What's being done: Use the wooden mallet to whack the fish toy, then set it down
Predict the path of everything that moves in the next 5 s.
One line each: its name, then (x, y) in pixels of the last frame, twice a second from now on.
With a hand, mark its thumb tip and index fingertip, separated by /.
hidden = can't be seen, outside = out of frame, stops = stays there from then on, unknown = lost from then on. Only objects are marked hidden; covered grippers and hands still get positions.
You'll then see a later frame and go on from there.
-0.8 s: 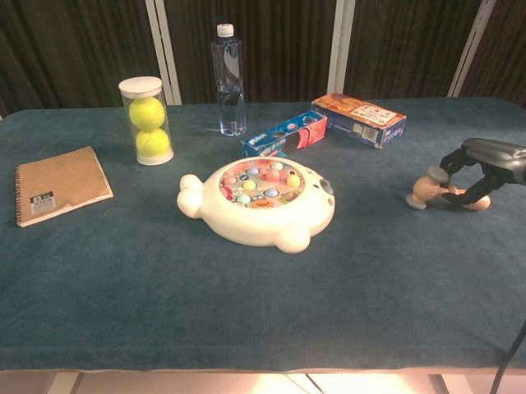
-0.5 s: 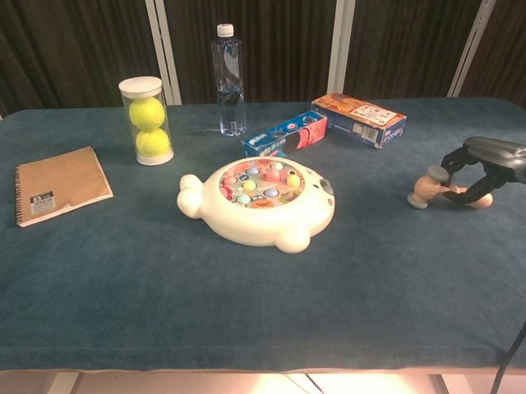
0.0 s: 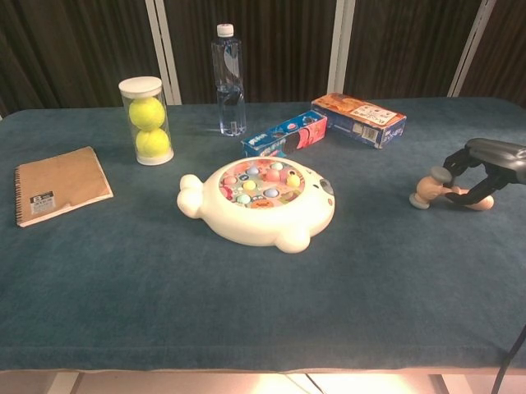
wooden toy mallet: (449, 191) (448, 192) (443, 174) (423, 151) (358, 117) (309, 135) (306, 144) (305, 151) (316, 151) (329, 152) (330, 163)
black five-fingered robot hand: (447, 195)/(447, 184) (444, 197)/(445, 185) (437, 178)/(438, 166) (415, 154)/(416, 141) (350, 121)/(348, 108) (299, 140)/(298, 127) (296, 149)/(295, 136) (295, 156)/(294, 143) (307, 156)/(305, 143) (319, 157)/(318, 144) (320, 169)/(317, 155)

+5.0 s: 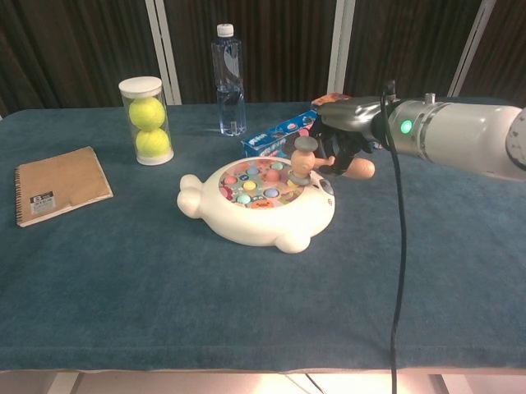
wooden toy mallet: (330, 163) (352, 142) (404, 173) (434, 193) stops
black five-fingered robot hand: (320, 169)/(317, 155) (344, 148)/(342, 134) (397, 180)/(395, 165) (430, 199)/(429, 185) (433, 196)/(431, 186) (436, 195)/(431, 185) (438, 196)/(431, 183) (440, 195)/(429, 180) (448, 193)/(432, 170) (458, 190)/(436, 160) outside

